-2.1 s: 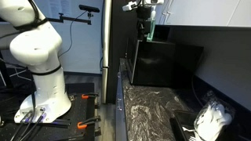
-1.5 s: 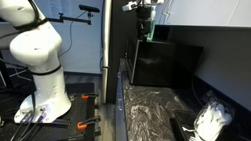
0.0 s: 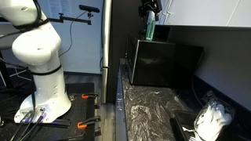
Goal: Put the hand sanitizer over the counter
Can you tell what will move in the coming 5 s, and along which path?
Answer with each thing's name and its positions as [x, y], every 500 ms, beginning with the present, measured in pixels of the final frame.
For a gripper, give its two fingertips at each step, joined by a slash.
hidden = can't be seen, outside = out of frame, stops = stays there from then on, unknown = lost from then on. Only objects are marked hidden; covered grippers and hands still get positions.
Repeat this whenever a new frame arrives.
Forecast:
green hand sanitizer pump bottle: [151, 27] [151, 27] [151, 27] [151, 27] [151, 26] [151, 26] [151, 26] [151, 26] [152, 26] [152, 35] [151, 49]
gripper: [157, 21]/[146, 23] [159, 21]/[147, 22] [157, 23]/[145, 22] [156, 25]/[144, 23] [156, 29]/[145, 27] [155, 31]/[149, 30] [155, 30]/[150, 30] [154, 29]/[149, 29] [151, 29]/[147, 29] [148, 38]/[146, 36] [149, 54]/[148, 52]

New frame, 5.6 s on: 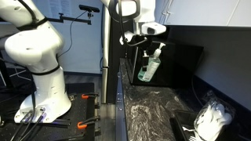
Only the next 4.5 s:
green hand sanitizer pump bottle: [151, 66] [150, 79] [155, 84] [159, 85] [161, 90] [163, 95] [163, 96] stops
gripper: [145, 71]/[144, 67] [146, 83]/[144, 80] [150, 87]/[148, 84] [156, 89]/[153, 86] [161, 95]/[158, 92] [160, 100]/[158, 96] [159, 101]/[158, 97] [159, 102]/[158, 96] [152, 97]/[151, 88] [137, 88]/[137, 80]

